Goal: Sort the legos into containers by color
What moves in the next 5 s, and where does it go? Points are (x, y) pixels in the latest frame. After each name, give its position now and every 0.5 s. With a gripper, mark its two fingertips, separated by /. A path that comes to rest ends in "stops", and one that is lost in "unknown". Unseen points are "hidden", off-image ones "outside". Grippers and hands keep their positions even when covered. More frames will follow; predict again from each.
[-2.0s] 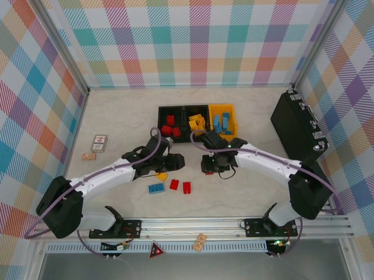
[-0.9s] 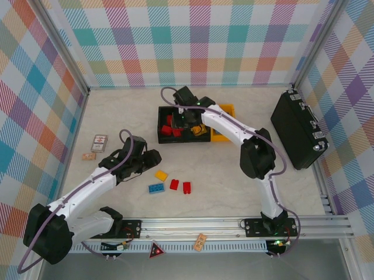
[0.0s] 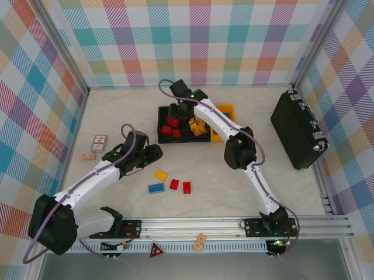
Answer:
red lego brick: (186, 188) (186, 188) (186, 188) (186, 188) (187, 186) (189, 185) hidden hidden hidden (175, 126) (176, 125)
robot's left gripper: (150, 157)/(159, 152) (150, 157)/(159, 152) (151, 165)/(160, 160) (148, 178)/(157, 174) (148, 179)/(157, 175) (148, 181)/(157, 176) (151, 174)/(159, 169) (153, 161)/(161, 156) stops
robot's right gripper: (173, 116)/(181, 116) (176, 119)/(185, 118) (183, 136)/(193, 135) (188, 175)/(199, 172) (182, 190)/(194, 186) (186, 186)/(192, 185) (185, 162)/(190, 160) (178, 137)/(183, 136) (171, 126)/(177, 125) (171, 124)/(180, 122) (177, 126)/(186, 124)

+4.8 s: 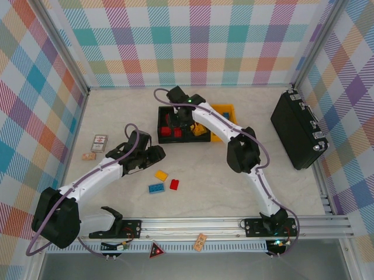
yellow lego brick: (161, 176) (161, 176) (161, 175) (161, 175) (163, 171) (172, 155) (184, 140) (194, 126) (196, 118) (195, 117) hidden
robot's left gripper: (153, 159)/(162, 154) (150, 166)/(159, 161) (149, 175)/(159, 168) (155, 176)/(165, 170) (159, 173)/(164, 170) (167, 156)/(171, 154) (184, 137)/(188, 136) (193, 122)/(197, 121) (194, 111)/(198, 111) (190, 110)/(199, 110) (191, 112)/(200, 112)
robot's right gripper: (173, 125)/(182, 123) (182, 129)/(193, 127) (194, 152)/(205, 150) (197, 171)/(207, 170) (196, 171)/(205, 170) (196, 168)/(206, 167) (211, 157)/(221, 159) (216, 160)/(226, 162) (213, 155)/(224, 157) stops

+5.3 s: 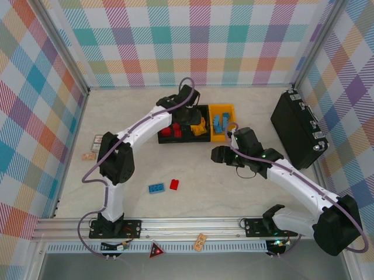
red lego brick: (174, 184) (174, 184) (174, 184) (174, 184) (173, 184) (175, 155) (169, 131) (171, 126) (171, 124) hidden hidden
robot's left gripper: (187, 119)/(197, 120) (177, 142)/(187, 143) (170, 169)/(182, 172) (169, 181)/(180, 184) (171, 182)/(177, 183) (173, 153)/(178, 153) (166, 128)/(172, 128) (170, 119)/(176, 119) (167, 122)/(175, 122) (164, 122)/(173, 122) (157, 135)/(167, 134)
robot's right gripper: (213, 155)/(224, 157) (207, 162)/(216, 162) (205, 174)/(214, 174) (205, 177)/(214, 176) (206, 178)/(215, 177) (204, 167)/(213, 167) (197, 151)/(207, 152) stops

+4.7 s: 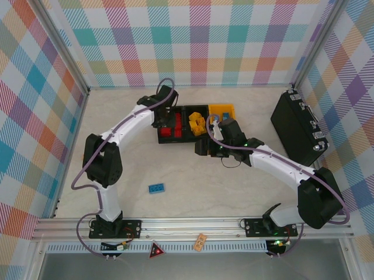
blue lego brick: (156, 188) (156, 188) (156, 188) (157, 188) (158, 188) (164, 181) (173, 169) (184, 157) (197, 146) (210, 136) (222, 127)
robot's left gripper: (161, 124)/(171, 124) (152, 144)/(164, 143) (147, 176)/(166, 173) (148, 185)/(165, 182) (151, 186)/(163, 184) (151, 187)/(166, 185) (157, 178)/(169, 176) (181, 152)/(192, 151) (205, 128)/(216, 128) (218, 118)/(228, 121) (221, 118)/(230, 121)
robot's right gripper: (195, 149)/(205, 150) (196, 154)/(206, 154) (194, 164)/(204, 163) (192, 165)/(202, 164) (193, 166)/(203, 165) (193, 167)/(203, 165) (196, 163)/(206, 162) (219, 152)/(230, 154) (228, 154)/(239, 157) (237, 151)/(248, 157) (239, 149)/(250, 156)

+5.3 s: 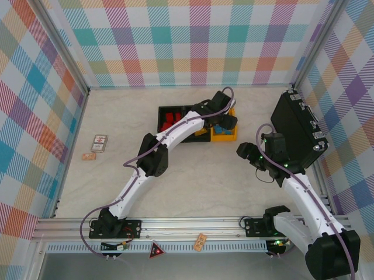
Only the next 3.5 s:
robot's left gripper: (221, 117)/(233, 123) (217, 116)/(230, 122) (200, 121)/(214, 126) (159, 130)/(179, 131) (119, 134)/(141, 128) (111, 142)/(131, 138) (113, 141)/(132, 137) (113, 139)/(133, 135)
robot's right gripper: (240, 150)/(251, 157) (239, 152)/(250, 159) (235, 149)/(246, 156) (226, 136)/(241, 144) (242, 126)/(261, 131) (253, 139)/(273, 142) (251, 135)/(271, 137) (250, 135)/(269, 136)

